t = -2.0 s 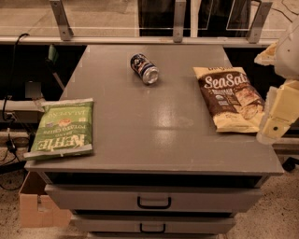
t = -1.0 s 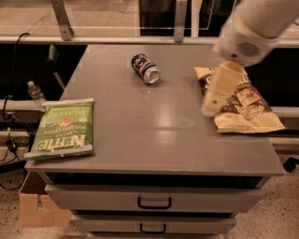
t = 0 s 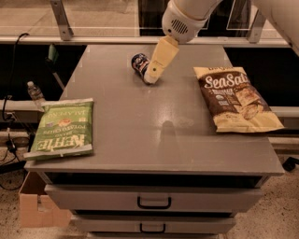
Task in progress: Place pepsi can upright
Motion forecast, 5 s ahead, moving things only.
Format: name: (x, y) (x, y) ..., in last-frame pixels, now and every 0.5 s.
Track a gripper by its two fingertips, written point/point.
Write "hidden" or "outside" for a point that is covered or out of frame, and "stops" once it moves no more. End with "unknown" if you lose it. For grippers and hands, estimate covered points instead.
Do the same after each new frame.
blue pepsi can: (145, 69) (145, 69) (145, 69) (145, 69) (145, 69) (145, 69) (145, 69) (145, 69) (140, 59) (134, 44) (129, 35)
robot gripper: (149, 81)/(172, 31) (137, 70)/(169, 28) (121, 56)/(162, 27) (115, 56)/(160, 35) (115, 58)/(162, 46) (119, 66)/(161, 56) (129, 73)/(156, 63) (131, 74)/(154, 65) (125, 62)/(146, 52) (116, 45)/(136, 34) (111, 35)/(128, 23)

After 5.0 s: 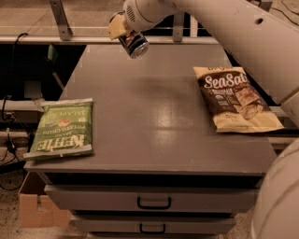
blue pepsi can: (129, 35) (128, 37) (128, 53) (129, 67) (128, 72) (125, 79) (121, 85) (120, 89) (124, 92) (129, 95) (133, 98)
robot gripper: (111, 35)/(128, 23) (109, 36)/(127, 24) (109, 50)/(125, 38) (110, 63)/(125, 51) (110, 68)/(125, 56) (107, 76)/(121, 63) (101, 84)/(117, 69) (101, 88)/(117, 71) (106, 91)/(121, 74) (110, 94)/(127, 76) (115, 97)/(132, 79)

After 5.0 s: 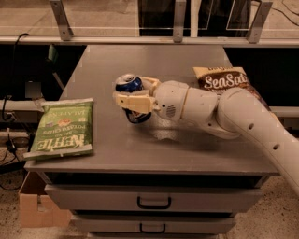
blue pepsi can: (133, 98) (122, 105) (107, 104) (108, 104) (107, 104) (107, 104) (107, 104) (107, 104) (107, 104) (108, 103) (110, 103)
green jalapeno chip bag: (64, 129) (64, 129) (63, 129) (63, 129) (63, 129) (63, 129) (63, 129) (63, 129) (64, 128) (67, 126) (73, 121)
robot gripper: (115, 97)/(132, 79) (115, 112)/(141, 78) (119, 121)/(152, 78) (113, 117)/(150, 75) (99, 113)/(141, 70) (94, 116)/(133, 76) (89, 119)/(125, 81) (80, 118)/(118, 85) (80, 119)/(114, 88) (83, 118)/(110, 90) (88, 114)/(108, 92)

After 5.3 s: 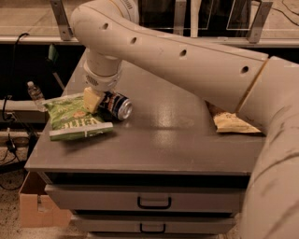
blue pepsi can: (111, 103) (119, 83) (126, 67) (129, 67) (130, 69) (129, 71) (124, 73) (122, 77) (122, 84) (125, 92) (127, 98)
robot gripper: (91, 112)/(107, 93) (97, 87)/(114, 72) (101, 64)/(121, 51) (106, 59)/(124, 48) (108, 61)/(125, 48) (107, 63)/(125, 49) (104, 64)/(121, 50) (102, 70)/(120, 54) (102, 77)/(121, 60) (105, 86)/(123, 68) (108, 93)/(125, 74)

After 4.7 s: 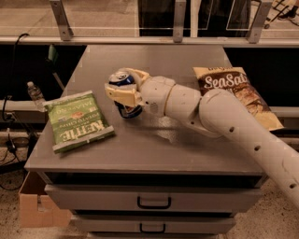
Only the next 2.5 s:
blue pepsi can: (125, 94) (126, 99) (123, 102) stops
robot gripper: (107, 89)/(123, 70) (108, 96)/(126, 76) (106, 105)/(127, 81) (109, 119)/(144, 75) (120, 118)/(160, 71) (163, 99)/(203, 53)

